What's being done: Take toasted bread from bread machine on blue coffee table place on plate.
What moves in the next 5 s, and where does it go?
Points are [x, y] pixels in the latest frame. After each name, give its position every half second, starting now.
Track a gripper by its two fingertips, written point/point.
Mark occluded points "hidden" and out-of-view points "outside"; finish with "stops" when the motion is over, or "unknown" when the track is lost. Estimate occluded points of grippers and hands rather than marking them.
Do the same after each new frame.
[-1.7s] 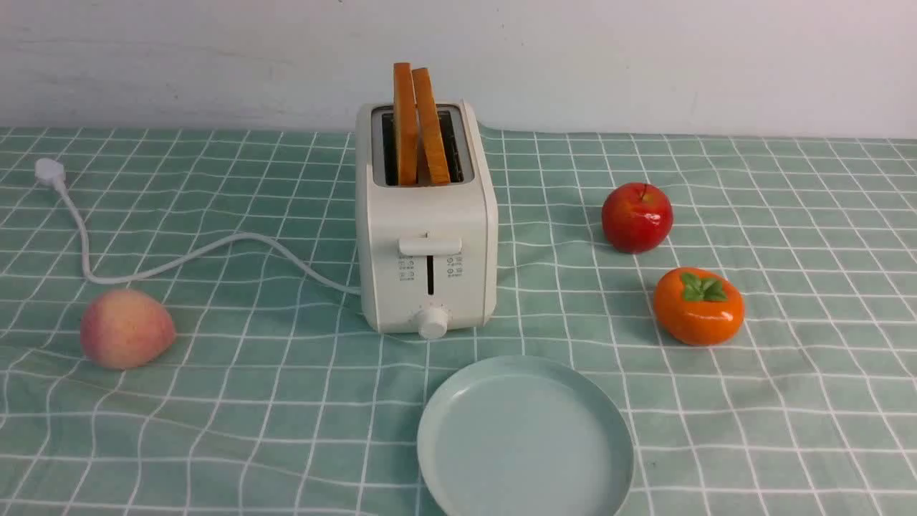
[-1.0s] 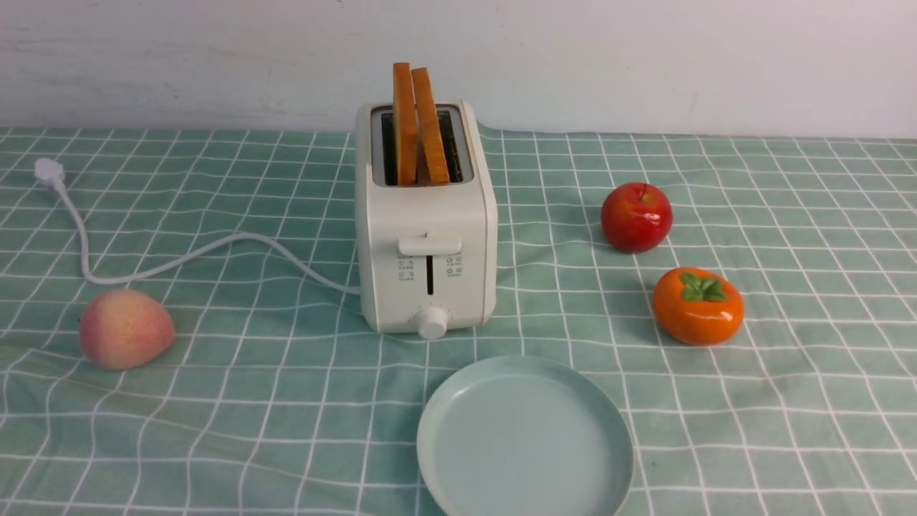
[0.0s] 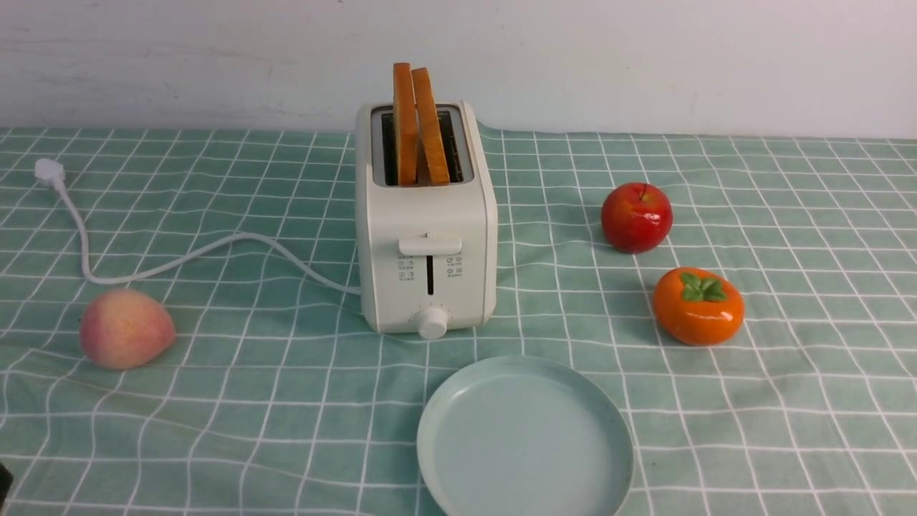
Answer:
toast slice: [433, 139] [433, 139] [433, 139] [433, 139] [433, 139] [437, 139] [442, 138] [444, 138] [477, 60] [503, 288] [515, 418]
robot's left gripper: outside outside outside outside [16, 363]/[55, 350] outside/[41, 365] outside/[34, 364] outside/[36, 362] outside/[37, 358] [2, 331]/[49, 315] [24, 315]/[69, 298]
robot's right gripper: outside outside outside [684, 90]/[713, 93] [407, 105]/[450, 98] [402, 117]/[445, 112] [428, 126]/[468, 123] [437, 131]/[461, 129] [474, 26]/[483, 26] [622, 188]/[632, 188] [523, 365]/[539, 370]

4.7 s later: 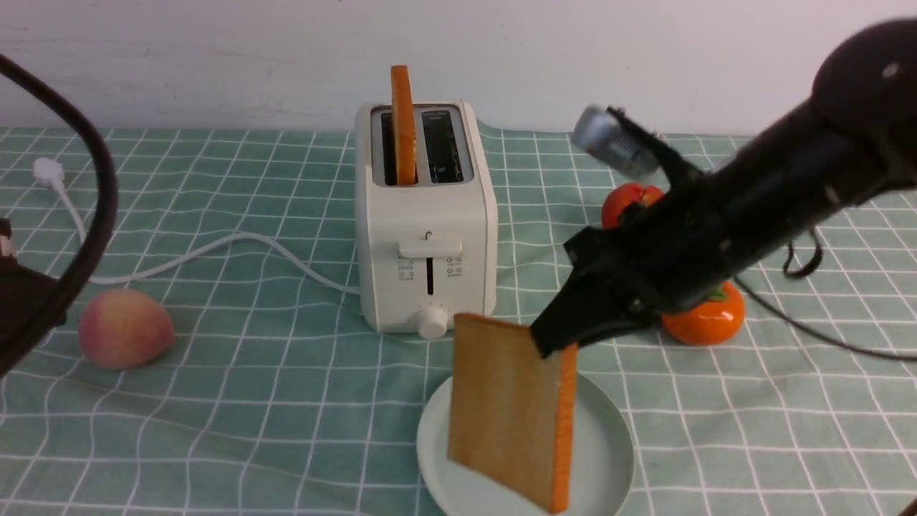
toast slice: [512, 411] [517, 423] [523, 434] stops
toast slice: [404, 135] [404, 135] [404, 135] [404, 135] [404, 135] [404, 135] [363, 86] [313, 26] [294, 107] [457, 326] [518, 422]
robot's left gripper: [7, 319]/[53, 303] [61, 253]/[101, 234] [232, 106]/[279, 80] [376, 65]/[427, 58] [386, 108]/[429, 108] [353, 93]/[362, 92] [380, 96]/[448, 93] [381, 42]/[393, 43] [276, 72]/[294, 73] [535, 363]/[551, 357] [330, 310]/[396, 292]
robot's right gripper: [536, 335]/[544, 336] [548, 374]/[590, 376] [653, 258]/[706, 254] [687, 275]/[732, 267] [688, 286]/[732, 278] [688, 287]/[732, 279] [688, 287]/[731, 279] [674, 309]/[718, 294] [683, 315]/[728, 296] [684, 323]/[728, 304] [726, 336]/[752, 324]

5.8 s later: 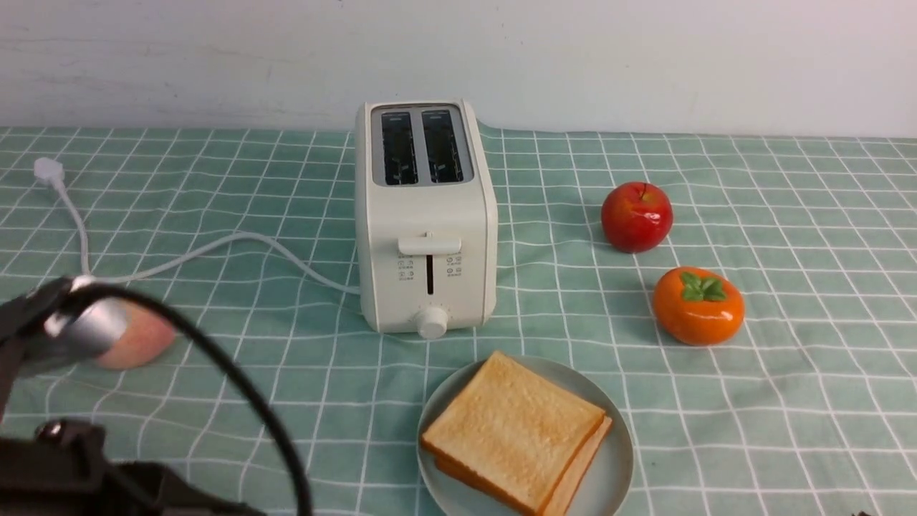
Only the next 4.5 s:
robot's left gripper: outside outside [17, 433]/[17, 433] outside outside stops

